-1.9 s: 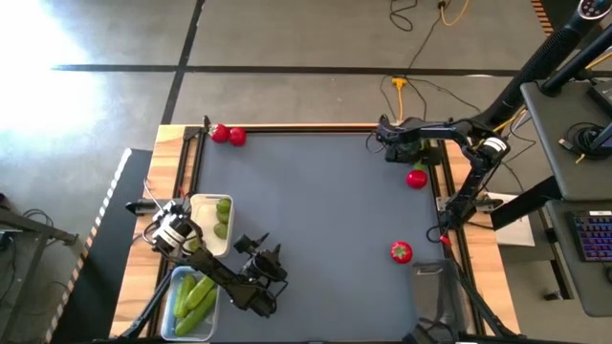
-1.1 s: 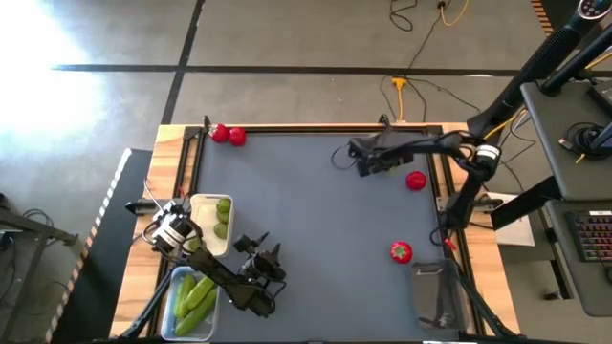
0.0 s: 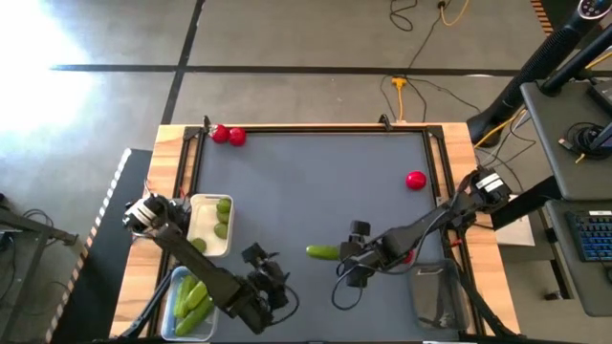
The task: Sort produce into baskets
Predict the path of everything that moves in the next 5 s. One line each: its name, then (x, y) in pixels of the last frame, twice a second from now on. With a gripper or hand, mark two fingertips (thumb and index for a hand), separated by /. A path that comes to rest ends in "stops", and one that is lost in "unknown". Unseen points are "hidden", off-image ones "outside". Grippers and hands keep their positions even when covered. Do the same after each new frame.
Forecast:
green cucumber: (328, 253) (332, 261) (335, 262) (318, 271) (288, 287) (258, 303) (228, 302) (199, 290) (202, 295) (207, 302) (208, 308)
robot's left gripper: (280, 253)/(290, 270) (312, 275)/(315, 296) (322, 254)/(325, 274) (330, 252)/(333, 270) (326, 273)/(326, 283) (271, 301)/(270, 314) (199, 312)/(203, 323) (186, 291)/(193, 300) (185, 289)/(195, 303) (188, 287)/(198, 305) (230, 257)/(239, 277)
robot's right gripper: (341, 259)/(342, 250) (348, 276)/(348, 261) (347, 298)/(346, 277) (351, 298)/(352, 278) (353, 301)/(355, 282) (348, 290)/(350, 272) (346, 286)/(349, 267) (345, 284)/(349, 266) stops

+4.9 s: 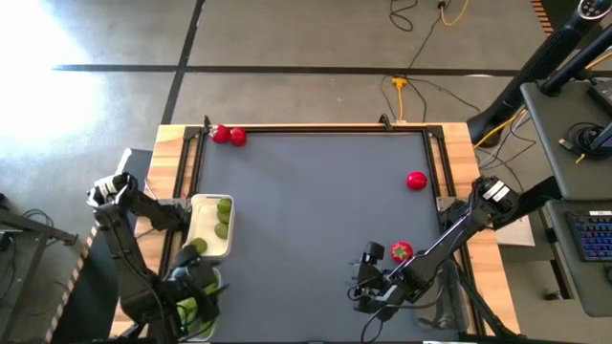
red tomato with green stem: (402, 252) hidden hidden hidden (407, 252) (407, 254) hidden hidden (419, 286) (421, 283) (422, 280)
hand on the left: outside outside outside outside (34, 156)/(40, 150) (96, 50)/(102, 43) outside outside outside outside outside
robot's left gripper: (221, 265)/(228, 285) (251, 225)/(262, 243) (255, 212)/(269, 228) (266, 225)/(278, 243) (267, 225)/(279, 243) (267, 225)/(278, 243) (267, 225)/(278, 243) (267, 225)/(279, 243) (268, 226)/(280, 244) (269, 227)/(281, 245) (273, 230)/(285, 248)
robot's right gripper: (345, 282)/(349, 265) (342, 273)/(346, 258) (378, 256)/(384, 243) (387, 254)/(400, 233) (395, 260)/(407, 240) (396, 265)/(408, 246) (389, 265)/(397, 250) (397, 292)/(406, 276) (423, 297)/(434, 283) (419, 295)/(431, 281) (419, 293)/(433, 276)

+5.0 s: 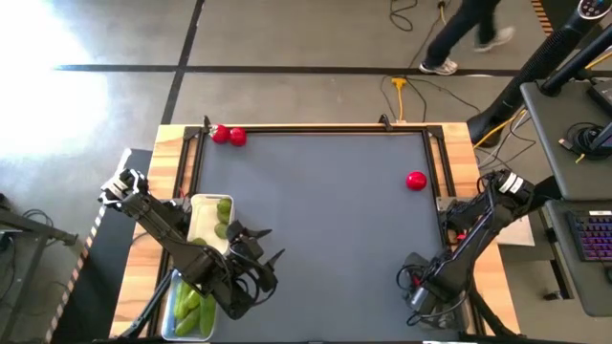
red tomato: (416, 181) (416, 181) (416, 181) (416, 181) (416, 181) (416, 181) (416, 181) (416, 181) (411, 186) (401, 195) (385, 222)
robot's right gripper: (419, 293)/(433, 276) (418, 291)/(433, 272) (404, 263)/(420, 246) (388, 214)/(403, 198) (401, 189)/(414, 172) (404, 189)/(418, 173) (403, 181)/(422, 176) (404, 179)/(423, 178) (404, 183)/(419, 182) (393, 193)/(407, 190) (375, 225)/(386, 218)

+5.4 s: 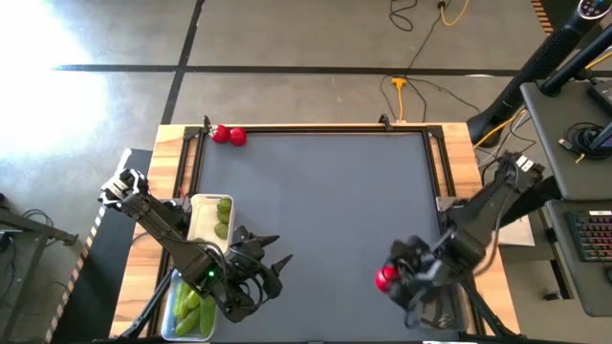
red tomato: (388, 278) (430, 285) (440, 279) (441, 278) hidden (440, 287) stops
robot's left gripper: (281, 237)/(293, 254) (281, 237)/(293, 254) (281, 238)/(293, 255) (282, 239)/(294, 255) (283, 239)/(295, 256) (283, 239)/(295, 256) (283, 239)/(295, 256) (284, 240)/(296, 257) (274, 198)/(288, 212) (234, 148)/(247, 160) (231, 140)/(237, 155)
robot's right gripper: (387, 287)/(392, 272) (440, 305)/(453, 294) (442, 300)/(451, 283) (443, 295)/(455, 275) (428, 284)/(441, 264) (391, 259)/(402, 237) (361, 256)/(368, 233) (351, 253)/(360, 229) (341, 259)/(349, 235) (340, 254)/(349, 231) (340, 248)/(350, 227)

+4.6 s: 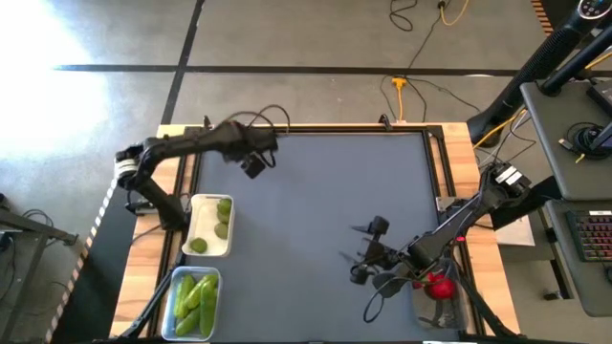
red tomato: hidden (237, 137) (237, 137) (241, 137) (252, 136) (263, 136) (267, 138) (272, 142) (290, 159) (305, 178) (315, 194)
red tomato: hidden (219, 134) (219, 134) (224, 134) (231, 136) (235, 138) stops
hand on the right: outside (205, 342)/(187, 332) (208, 333)/(188, 320) (216, 320)/(194, 306) (222, 317)/(204, 303) (230, 317)/(215, 303) (241, 319)/(229, 305) (250, 327)/(240, 315) outside outside outside
robot's left gripper: (233, 145)/(244, 157) (230, 136)/(235, 152) (219, 125)/(225, 144) (228, 120)/(237, 137) (235, 129)/(244, 144) (247, 134)/(257, 147) (262, 133)/(271, 147) (268, 136)/(275, 147) (288, 153)/(292, 166) (315, 175)/(317, 189) (318, 195)/(319, 211)
robot's right gripper: (340, 251)/(350, 228) (339, 246)/(350, 224) (340, 226)/(352, 207) (340, 204)/(352, 186) (335, 184)/(345, 167) (334, 176)/(345, 159) (333, 180)/(343, 162) (333, 184)/(342, 166) (333, 190)/(341, 172) (346, 199)/(354, 182) (345, 199)/(353, 181)

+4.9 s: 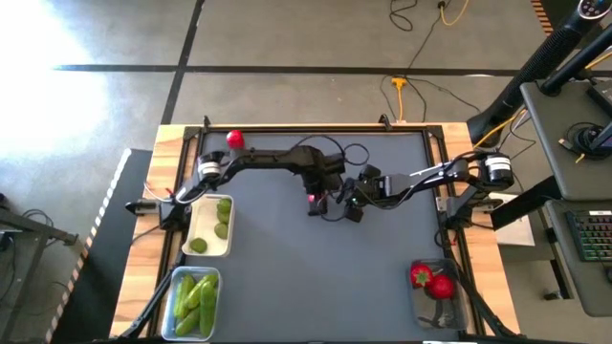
red tomato: (316, 194) (315, 193) (315, 192) (315, 192) (318, 192) (317, 188) (318, 181) (318, 181) (319, 182) (321, 183) (328, 193)
robot's left gripper: (319, 194)/(320, 209) (315, 192)/(317, 209) (313, 191)/(315, 208) (320, 186)/(321, 204) (319, 183)/(322, 204) (320, 181)/(322, 204) (311, 169)/(312, 193) (294, 163)/(298, 188) (290, 176)/(292, 199) (289, 177)/(292, 200) (293, 186)/(295, 209)
robot's right gripper: (345, 199)/(353, 181) (343, 199)/(351, 181) (341, 198)/(350, 181) (341, 198)/(350, 181) (342, 199)/(351, 181) (342, 199)/(351, 182) (336, 199)/(345, 181) (323, 194)/(329, 174) (317, 193)/(321, 174) stops

